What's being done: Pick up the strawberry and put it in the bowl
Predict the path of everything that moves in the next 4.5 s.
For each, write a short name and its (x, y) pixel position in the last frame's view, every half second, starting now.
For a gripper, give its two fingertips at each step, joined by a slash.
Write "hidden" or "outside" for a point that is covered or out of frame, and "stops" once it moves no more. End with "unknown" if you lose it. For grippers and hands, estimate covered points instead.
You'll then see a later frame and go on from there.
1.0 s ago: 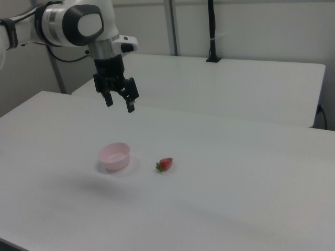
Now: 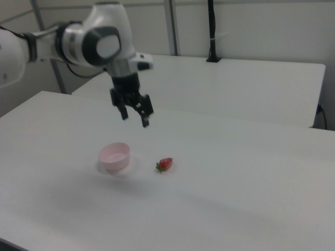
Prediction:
red strawberry: (164, 165) (164, 165) (164, 165) (164, 161) (164, 158) (160, 152) (135, 134) (127, 142) (119, 151) (113, 157)
gripper: (146, 126)/(126, 119) (171, 163)/(153, 156) (175, 167)/(158, 161) (172, 169)/(159, 164) (170, 166)/(161, 163) (170, 156)/(162, 153) (134, 134)/(126, 131) (118, 148)/(105, 144) (116, 128)/(97, 124) (116, 108)/(96, 105)

